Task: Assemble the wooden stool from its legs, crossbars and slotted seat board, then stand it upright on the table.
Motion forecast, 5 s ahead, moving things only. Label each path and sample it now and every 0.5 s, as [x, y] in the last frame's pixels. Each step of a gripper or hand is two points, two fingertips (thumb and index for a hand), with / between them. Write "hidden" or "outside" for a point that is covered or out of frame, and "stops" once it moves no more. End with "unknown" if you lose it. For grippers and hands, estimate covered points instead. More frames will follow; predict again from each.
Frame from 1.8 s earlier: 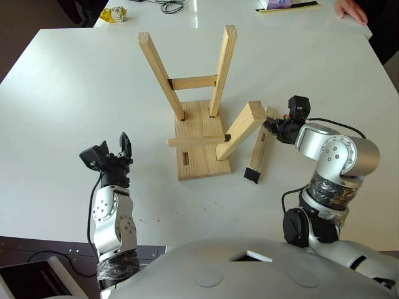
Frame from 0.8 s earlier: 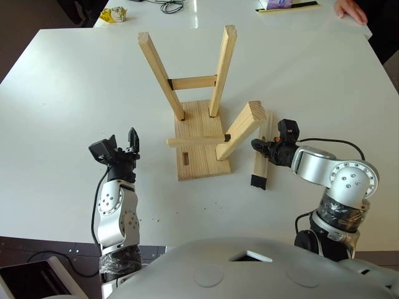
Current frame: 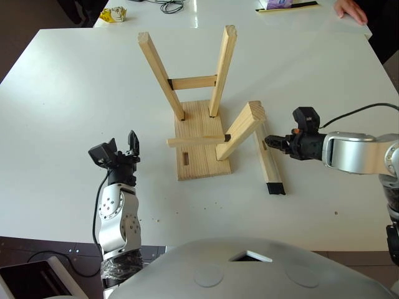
wooden leg with black tip: [267, 153] [265, 155] [267, 154] [265, 152] [259, 151] [261, 152] [267, 154] [273, 156] [277, 158] stops
left gripper: [132, 130]/[130, 134] [132, 130]/[130, 134] [133, 131]/[131, 134] [133, 131]/[132, 135] [134, 133]/[132, 137] [134, 136]/[133, 139] [135, 135]/[133, 139] [135, 135]/[133, 139] [133, 138]/[131, 142] [128, 144]/[127, 148] [129, 144]/[127, 148]
right gripper: [264, 140]/[267, 143] [253, 161]/[256, 163] [254, 158]/[257, 160] [251, 156]/[254, 158] [241, 151]/[245, 154] [242, 150]/[245, 154] [244, 146]/[248, 149] [246, 142]/[250, 144] [255, 139]/[258, 141] [268, 151]/[272, 154] [270, 171]/[273, 174]

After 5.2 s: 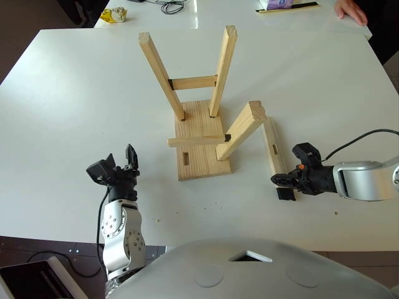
wooden leg with black tip: [277, 158] [273, 141] [270, 126] hidden hidden [234, 6] [209, 19] [211, 21] [209, 24] [169, 40] [130, 55]
left gripper: [129, 144]/[128, 148] [111, 126]/[109, 131] [96, 112]/[95, 116] outside outside [181, 0]/[159, 0] [190, 0]/[163, 0] [168, 0]/[147, 0] [168, 0]/[148, 0] [161, 29]/[146, 18] [153, 59]/[144, 35]
right gripper: [271, 179]/[274, 181] [269, 157]/[273, 162] [268, 117]/[272, 121] [265, 0]/[272, 0] [265, 0]/[274, 0] [234, 3]/[243, 0] [228, 49]/[234, 26] [233, 50]/[238, 26] [230, 55]/[236, 29] [263, 28]/[269, 15] [296, 0]/[302, 0]

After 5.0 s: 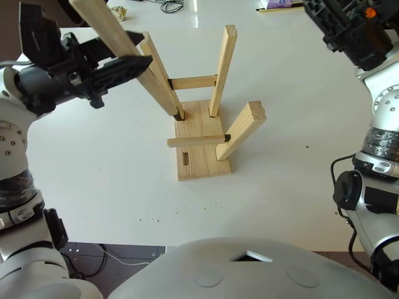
wooden leg with black tip: [130, 55] [142, 84] [154, 112] [166, 130] [177, 139] [185, 145] [187, 149] [183, 146] [179, 137] [179, 128] [186, 120]
partly assembled wooden stool: [205, 116] [209, 115] [212, 114] [216, 112] [220, 111] [221, 110] [221, 110] [220, 107] [217, 103] [215, 97] [218, 91]
left gripper: [153, 59]/[144, 35] [163, 88]/[155, 66] [174, 117]/[167, 97] [185, 133]/[176, 115] [197, 140]/[183, 124] [205, 145]/[190, 129] [208, 150]/[194, 133] [203, 148]/[191, 131] [197, 140]/[187, 124] [197, 132]/[188, 116] [204, 126]/[195, 109]
right gripper: [296, 0]/[302, 0] [294, 0]/[299, 0] [291, 0]/[296, 0] [287, 0]/[292, 0] [283, 0]/[288, 0] [278, 1]/[283, 0] [274, 1]/[278, 0] [274, 4]/[279, 3] [274, 9]/[279, 9] [276, 12]/[280, 12] [277, 16]/[281, 16]

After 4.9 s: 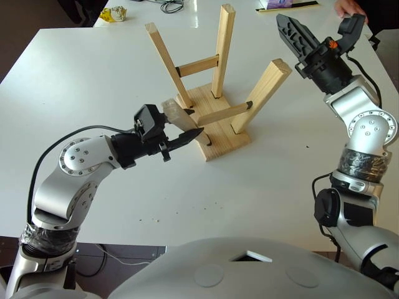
wooden leg with black tip: [186, 122] [185, 114] [181, 122] [183, 124] [192, 119] [199, 118] [200, 117] [201, 118] [201, 119] [195, 120] [192, 119]
partly assembled wooden stool: [218, 92] [221, 88] [221, 98] [226, 102] [234, 101] [239, 100] [241, 99] [240, 98] [239, 97] [232, 94] [230, 97]
left gripper: [204, 128]/[195, 111] [202, 119]/[195, 102] [198, 130]/[192, 112] [199, 134]/[195, 115] [207, 130]/[204, 111] [213, 129]/[211, 111] [215, 128]/[213, 110] [216, 129]/[213, 111] [216, 129]/[213, 111] [211, 128]/[205, 111] [206, 129]/[203, 111]
right gripper: [277, 15]/[281, 15] [277, 20]/[281, 20] [325, 7]/[330, 7] [333, 5]/[339, 5] [299, 19]/[303, 18] [292, 26]/[297, 26] [294, 27]/[300, 26] [295, 33]/[306, 30] [295, 39]/[312, 35] [332, 61]/[339, 60] [280, 94]/[286, 81]

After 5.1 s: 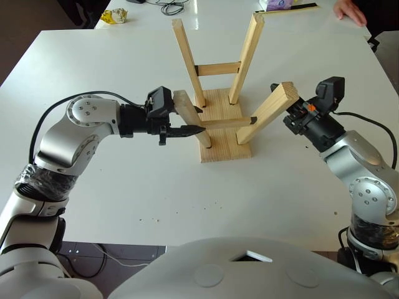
left gripper: [206, 129]/[203, 111] [208, 130]/[204, 113] [201, 135]/[194, 117] [158, 89]/[136, 73] [127, 18]/[88, 8] [205, 2]/[174, 2] [195, 10]/[189, 10] [165, 12]/[159, 13] [134, 14]/[129, 15] [122, 33]/[117, 34] [181, 116]/[178, 115]
right gripper: [265, 102]/[272, 85] [269, 90]/[278, 72] [287, 71]/[292, 63] [313, 33]/[318, 32] [315, 0]/[321, 0] [256, 3]/[261, 3] [266, 17]/[269, 15] [286, 15]/[289, 13] [305, 14]/[308, 12] [310, 25]/[313, 23] [257, 85]/[260, 82]
human hand: [340, 19]/[362, 26] [342, 20]/[363, 27] [342, 19]/[365, 26] outside outside [349, 14]/[369, 24] outside outside outside outside outside

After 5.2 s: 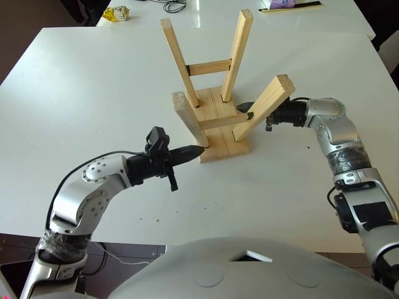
wooden leg with black tip: [190, 119] [158, 113] [180, 107] [192, 103] [191, 104] [191, 104] [187, 104] [186, 105] [186, 105] [193, 99] [201, 93]
partly assembled wooden stool: [226, 97] [223, 123] [242, 128] [252, 131] [252, 130] [250, 133] [243, 142] [240, 145] [240, 145] [249, 142] [257, 140]
left gripper: [204, 149]/[203, 148] [186, 148]/[185, 146] [175, 138]/[173, 136] [166, 144]/[164, 142] [173, 169]/[171, 167] [185, 180]/[183, 178] [176, 182]/[174, 180] [169, 183]/[167, 181] [175, 184]/[173, 182] [178, 184]/[176, 183] [179, 185]/[177, 183]
right gripper: [236, 108]/[238, 106] [224, 153]/[226, 150] [237, 173]/[238, 170] [267, 178]/[269, 175] [293, 158]/[295, 155] [281, 152]/[283, 149] [287, 172]/[289, 170] [280, 181]/[282, 179] [274, 183]/[276, 181] [281, 185]/[282, 183] [289, 186]/[290, 184]

